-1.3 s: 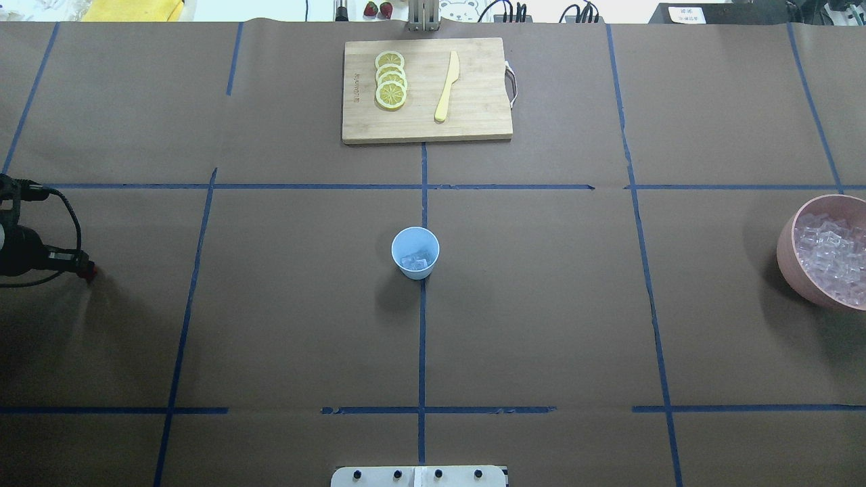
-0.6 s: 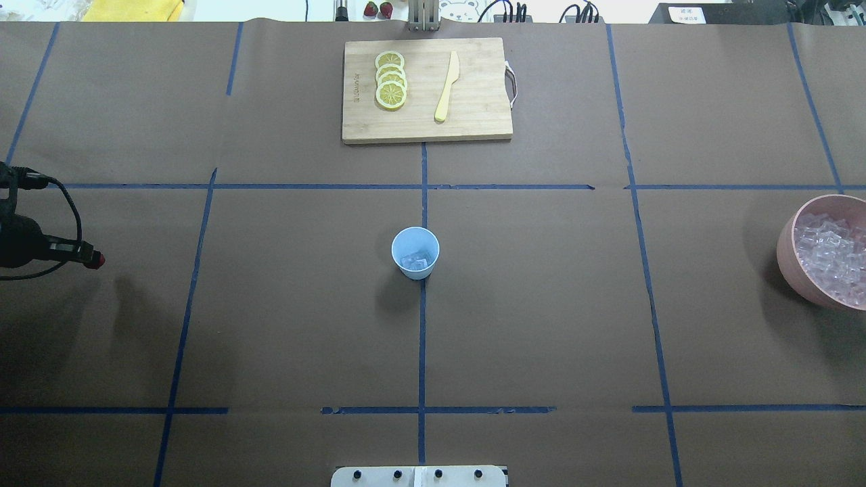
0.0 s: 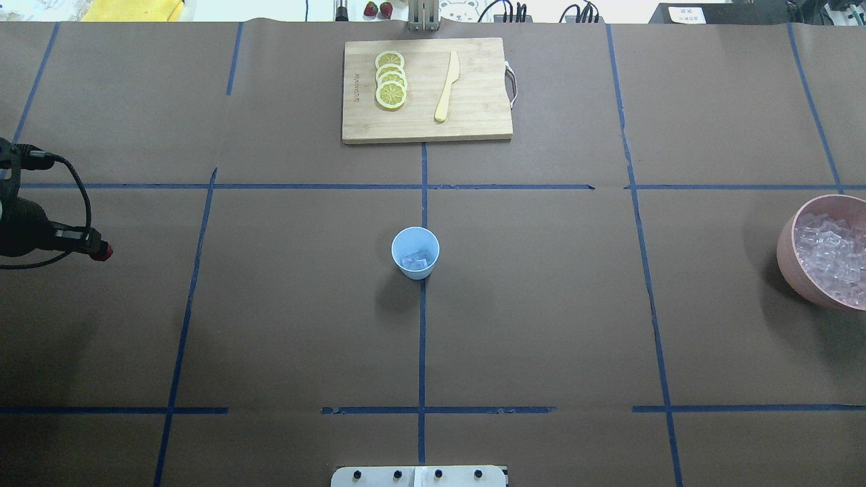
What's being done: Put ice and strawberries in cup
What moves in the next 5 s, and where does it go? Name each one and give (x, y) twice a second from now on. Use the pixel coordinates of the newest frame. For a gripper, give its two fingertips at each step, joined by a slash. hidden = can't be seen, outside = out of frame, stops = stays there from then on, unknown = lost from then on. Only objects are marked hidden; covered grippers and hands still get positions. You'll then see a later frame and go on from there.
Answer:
red strawberry: (104, 252) (157, 227) (233, 226) (318, 225) (384, 227) (409, 230) (419, 243) (422, 252) stops
robot's left gripper: (94, 247)/(108, 248) (139, 217)/(154, 218) (225, 219)/(241, 220) (314, 223)/(330, 222) (380, 224)/(396, 223) (408, 229)/(423, 227) (393, 228)/(436, 223) (374, 227)/(432, 222) (263, 201)/(322, 209) (89, 149)/(145, 167) outside

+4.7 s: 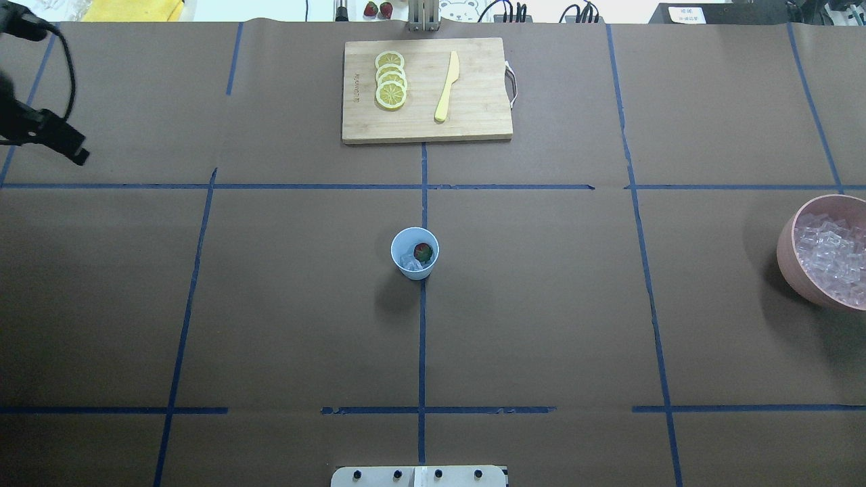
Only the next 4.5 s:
robot's left gripper: (33, 142)/(88, 160) outside outside outside outside stops

